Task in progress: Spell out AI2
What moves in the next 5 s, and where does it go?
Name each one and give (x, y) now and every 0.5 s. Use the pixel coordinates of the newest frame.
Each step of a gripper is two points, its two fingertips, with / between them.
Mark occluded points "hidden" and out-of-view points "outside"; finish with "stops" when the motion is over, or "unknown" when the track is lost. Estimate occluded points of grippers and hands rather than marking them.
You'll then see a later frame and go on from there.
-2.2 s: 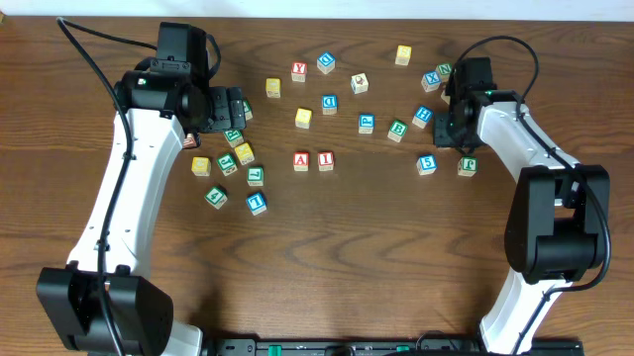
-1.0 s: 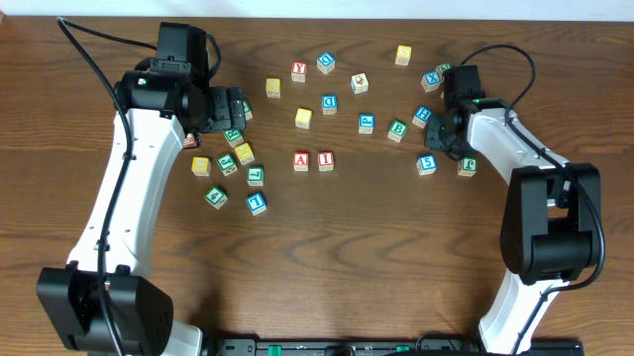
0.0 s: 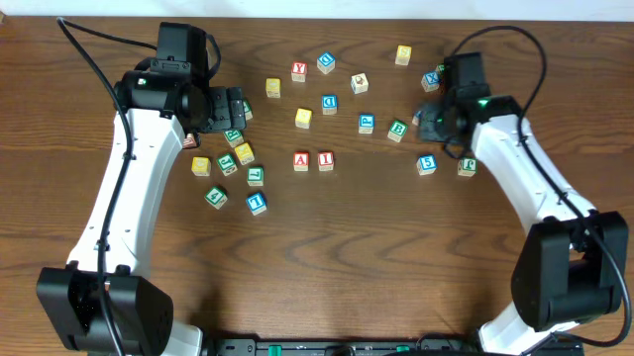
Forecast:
robot's right gripper: (423, 125)/(433, 126) (348, 152)/(359, 153) (345, 152)/(355, 152) (346, 149)/(356, 149) (346, 158)/(359, 158) (349, 151)/(363, 151) (365, 158)/(373, 160) (363, 163)/(372, 165) (359, 162)/(368, 163) (351, 160)/(361, 162) (349, 160)/(359, 161)

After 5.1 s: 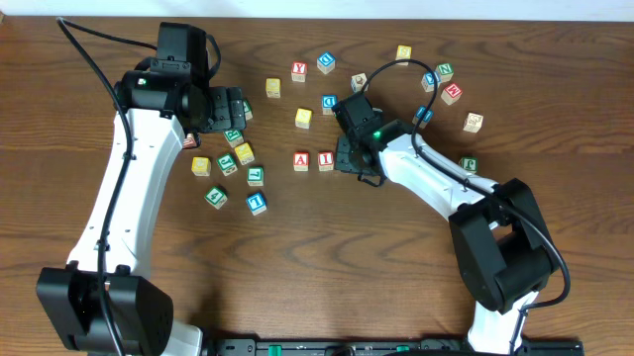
robot's left gripper: (183, 118)/(234, 113) (183, 118)/(234, 113) (183, 118)/(234, 113) (183, 118)/(234, 113) (219, 123)/(245, 120) (253, 141)/(255, 140) (273, 148)/(275, 148) (282, 157)/(283, 156) (292, 161)/(294, 160) (301, 167)/(303, 166) (300, 163)/(302, 163)
robot's right gripper: (348, 160)/(358, 161) (345, 159)/(355, 161) (345, 159)/(354, 161) (356, 141)/(365, 143) (363, 132)/(373, 135) stops

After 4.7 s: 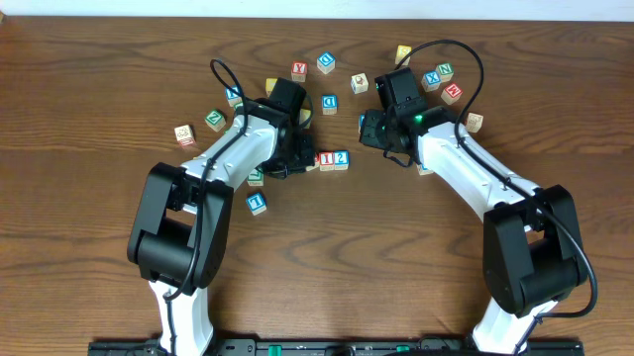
robot's left gripper: (302, 166)/(303, 166) (295, 159)/(297, 159) (303, 157)/(305, 157) (304, 156)/(306, 155) (279, 132)/(280, 132) (213, 117)/(215, 117) (205, 121)/(217, 118) (187, 124)/(234, 116) stops
robot's right gripper: (367, 131)/(377, 134) (367, 131)/(377, 134) (367, 131)/(377, 134) (366, 131)/(377, 133) (344, 123)/(355, 124) (320, 107)/(320, 107) (311, 121)/(311, 121) (308, 129)/(308, 129) (311, 134)/(311, 134) (312, 140)/(312, 140) (312, 142)/(312, 142)

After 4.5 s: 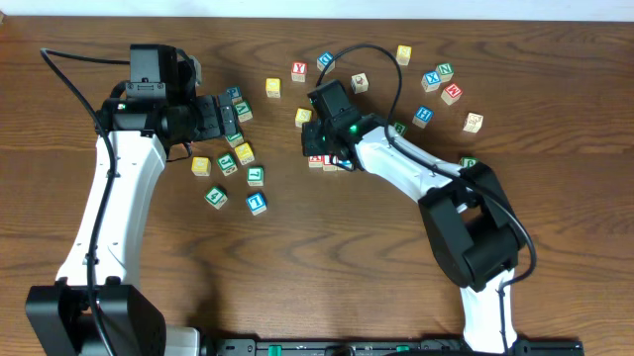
red letter A block: (315, 158) (315, 159) (315, 159) (315, 159) (315, 159) (315, 159) (315, 158) hidden hidden (312, 138) hidden
robot's right gripper: (312, 140)/(312, 140) (312, 142)/(312, 142) (312, 143)/(312, 143) (313, 145)/(313, 145) (307, 139)/(307, 139) (309, 146)/(309, 146) (308, 143)/(308, 143) (305, 133)/(305, 133) (307, 128)/(311, 128) (304, 122)/(315, 121) (300, 125)/(313, 123)

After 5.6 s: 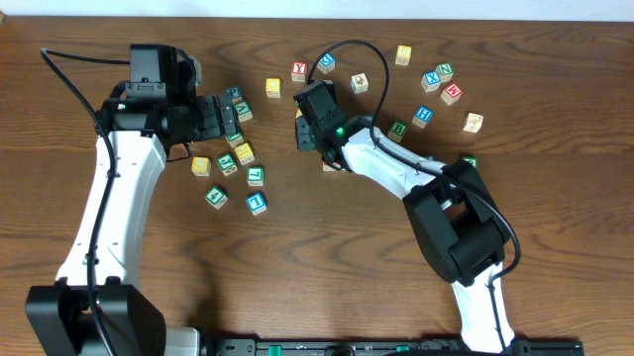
red letter A block: hidden hidden (313, 145) (312, 154) (313, 163) (315, 167) (312, 173) (324, 207) (337, 241) stops
robot's right gripper: (304, 128)/(319, 127) (307, 131)/(316, 131) (307, 133)/(317, 133) (306, 143)/(314, 143) (307, 151)/(315, 151) (308, 155)/(316, 156) (304, 163)/(312, 163) (303, 160)/(311, 160) (299, 156)/(311, 156) (301, 145)/(319, 142) (318, 200)/(341, 194)

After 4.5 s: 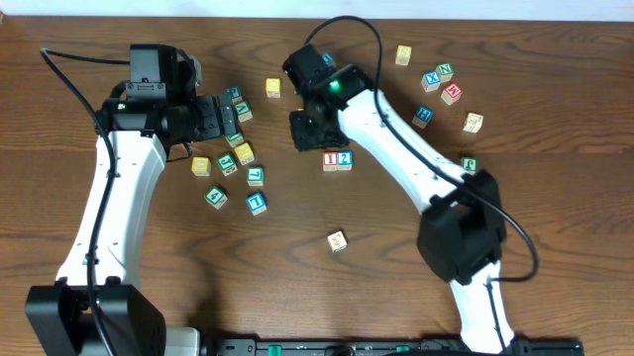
robot's right gripper: (301, 145)/(319, 142) (318, 200)/(341, 194) (326, 234)/(349, 226) (330, 240)/(349, 233) (331, 247)/(346, 241) (327, 228)/(338, 224) (327, 232)/(347, 224) (334, 239)/(349, 233) (333, 235)/(344, 231) (314, 212)/(324, 206) (319, 221)/(341, 208)

